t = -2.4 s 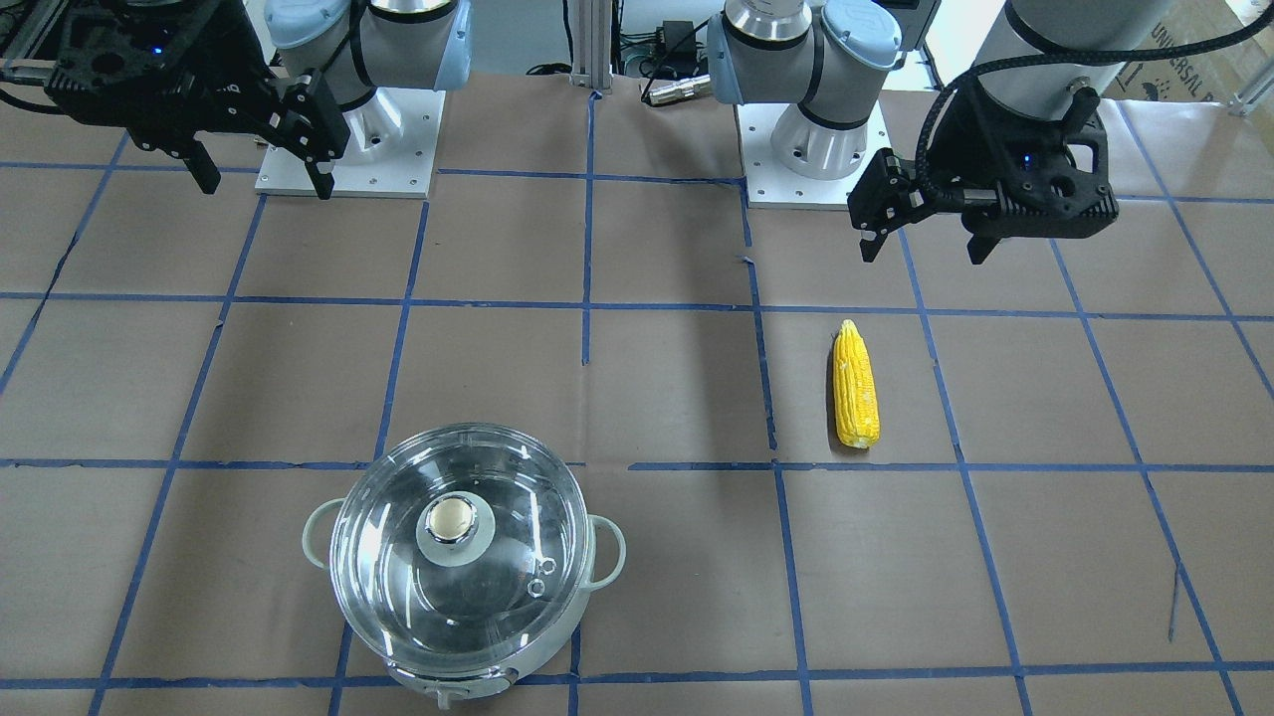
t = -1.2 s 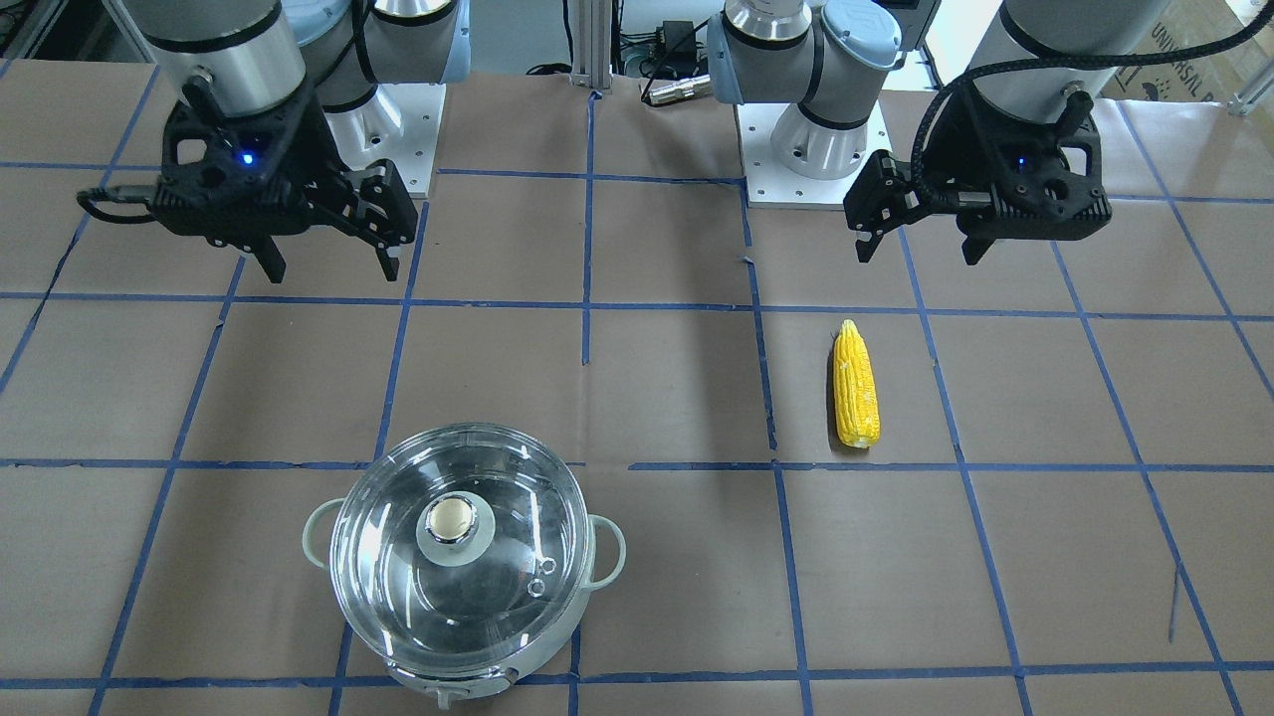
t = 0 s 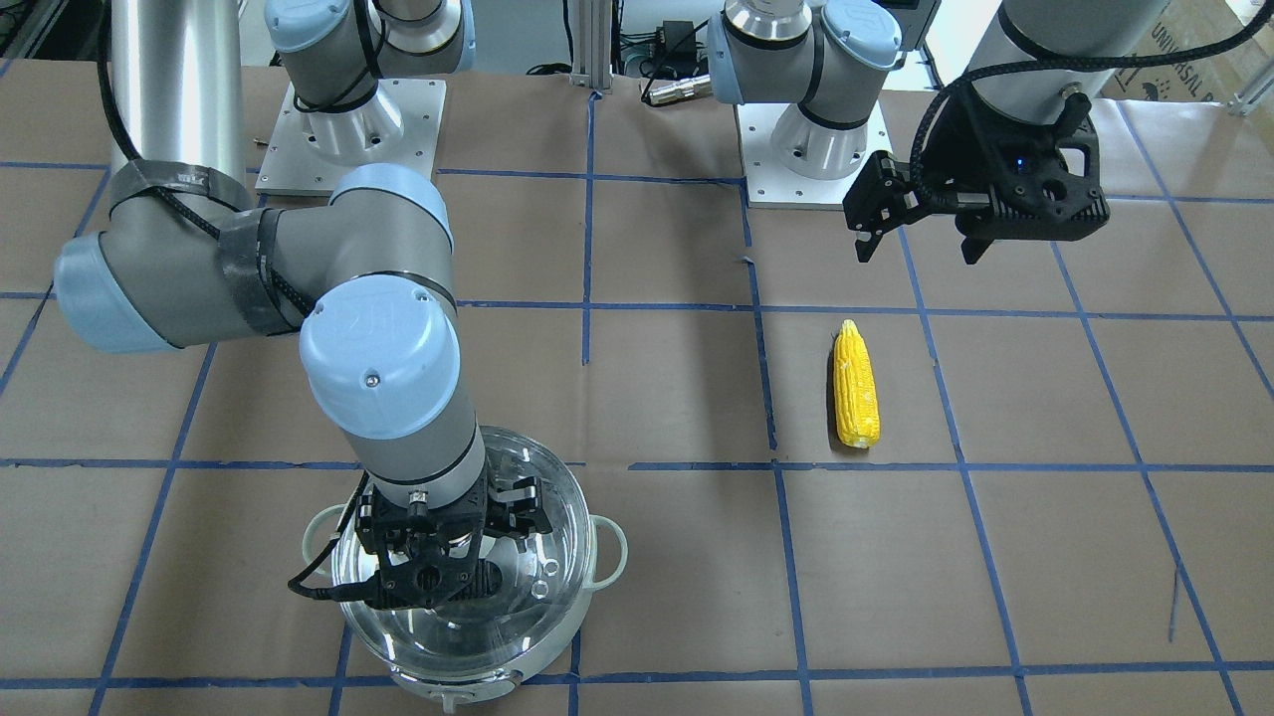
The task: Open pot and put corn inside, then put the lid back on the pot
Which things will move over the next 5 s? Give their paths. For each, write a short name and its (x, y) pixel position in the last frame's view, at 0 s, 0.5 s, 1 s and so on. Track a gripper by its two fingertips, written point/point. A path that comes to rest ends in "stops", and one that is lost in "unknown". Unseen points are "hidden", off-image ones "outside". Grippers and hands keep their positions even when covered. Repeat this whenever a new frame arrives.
glass pot lid: (460, 547) (460, 547) (460, 547) (460, 547) (460, 547) (435, 521) (372, 454) (313, 378) (298, 208) (297, 159) (304, 173)
robot's left gripper: (961, 258)/(864, 257) (961, 258)/(864, 257) (961, 258)/(864, 256) (961, 258)/(864, 256) (961, 258)/(864, 257) (961, 258)/(863, 257) (959, 256)/(862, 254) (932, 332)/(848, 325) (906, 366)/(836, 354) (898, 375)/(835, 364) (885, 390)/(825, 379)
robot's right gripper: (517, 544)/(421, 555) (494, 566)/(395, 576) (498, 558)/(404, 568) (494, 544)/(406, 554) (489, 532)/(416, 539) (478, 530)/(425, 535) (454, 513)/(393, 518) (332, 335)/(256, 340) (308, 123)/(230, 127) (317, 82)/(245, 84) (327, 123)/(263, 125)

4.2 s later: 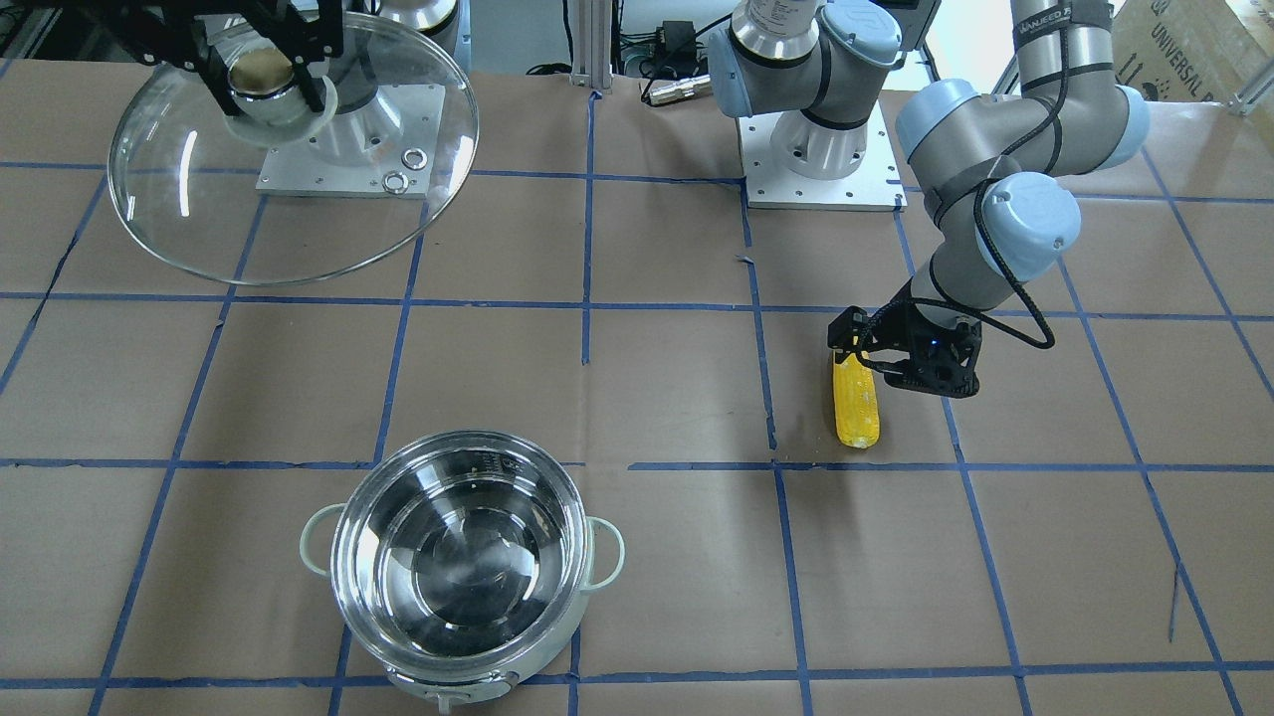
glass pot lid: (293, 149) (300, 164) (306, 179) (312, 194) (316, 209) (320, 221) (323, 226) (326, 232) stops
yellow corn cob: (856, 386) (856, 386) (856, 386) (844, 399) (827, 418) (772, 449) (660, 498) (548, 547) (510, 560) (488, 563) (448, 569)
robot's left gripper: (906, 369)/(839, 357) (893, 381)/(831, 370) (880, 395)/(824, 385) (868, 399)/(840, 395) (849, 418)/(830, 415) (795, 453)/(772, 450) (687, 512)/(661, 510) (557, 550)/(531, 549) (514, 550)/(490, 550) (518, 557)/(462, 555) (544, 560)/(450, 556)
robot's right gripper: (313, 103)/(237, 106) (325, 91)/(255, 93) (324, 139)/(261, 140) (338, 185)/(281, 185) (339, 196)/(284, 196) (338, 198)/(284, 197) (343, 205)/(290, 204) (343, 209)/(290, 208) stops

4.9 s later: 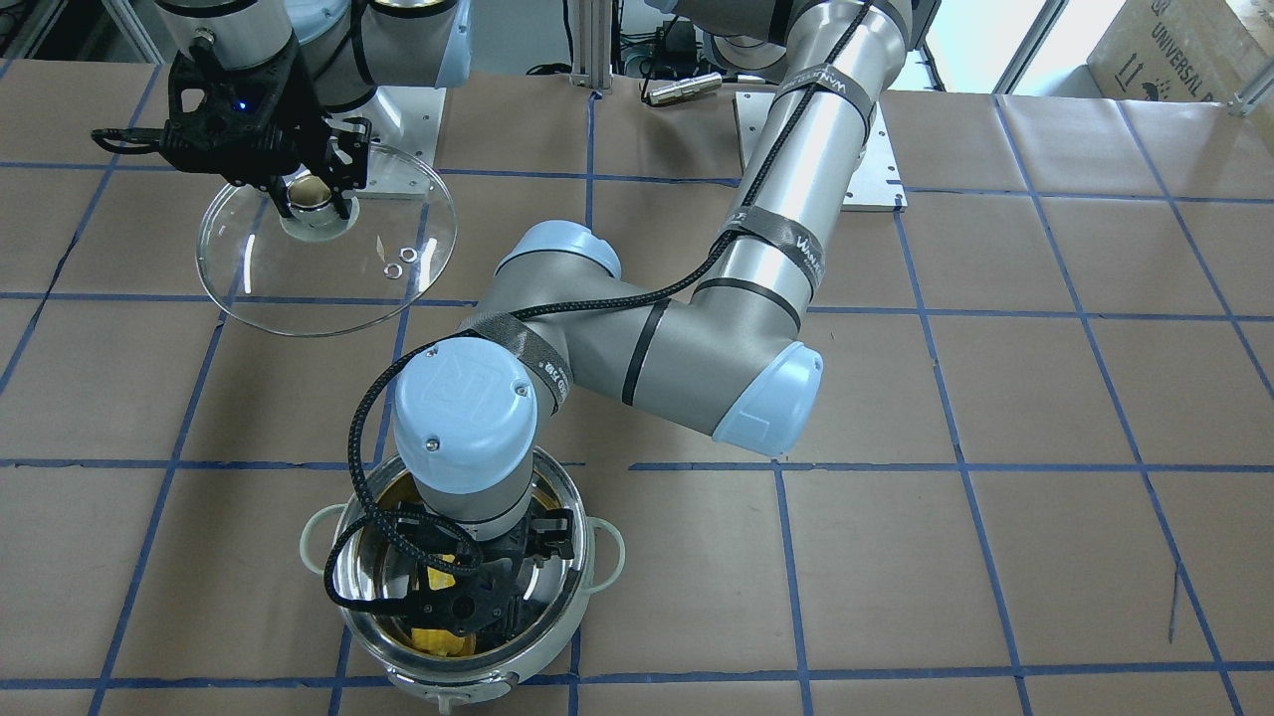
glass pot lid: (326, 239) (309, 249) (292, 259) (308, 323) (339, 409) (386, 480) (432, 551) (450, 571) (454, 565) stops
robot's left gripper: (536, 560)/(447, 556) (621, 547)/(523, 541) (777, 463)/(676, 461) (902, 329)/(803, 327) (930, 266)/(829, 266) stops
robot's right gripper: (343, 215)/(292, 215) (339, 221)/(286, 221) (314, 229)/(259, 227) (308, 267)/(252, 266) (356, 380)/(299, 380) (423, 485)/(367, 489) (456, 546)/(399, 551) (477, 558)/(422, 564) (480, 548)/(427, 554) (479, 539)/(426, 545) (475, 532)/(423, 538)

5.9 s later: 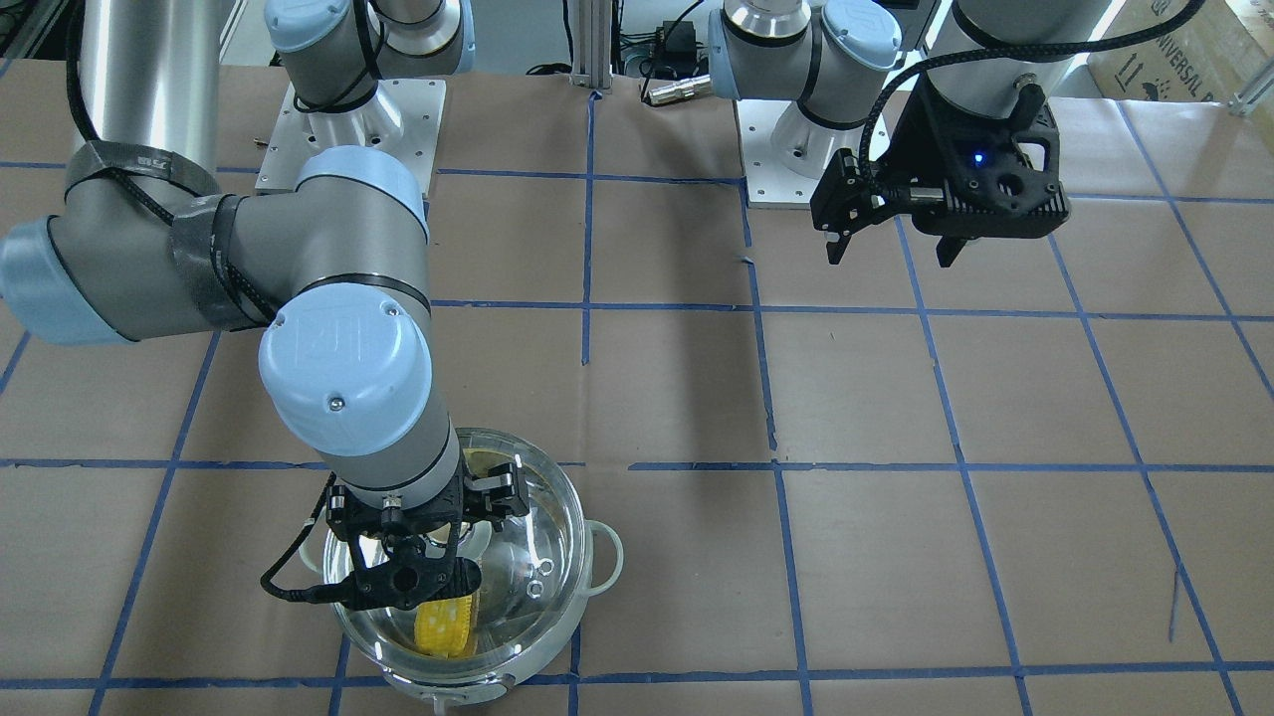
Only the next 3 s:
robot's left gripper: (936, 261)/(835, 259) (936, 261)/(835, 258) (936, 261)/(835, 258) (935, 261)/(835, 259) (936, 261)/(835, 259) (933, 251)/(833, 250) (929, 236)/(831, 235)
robot's right gripper: (489, 524)/(403, 536) (463, 515)/(357, 526) (323, 349)/(202, 356) (314, 220)/(210, 222) (310, 218)/(206, 218) (301, 208)/(194, 207) (303, 205)/(194, 205)

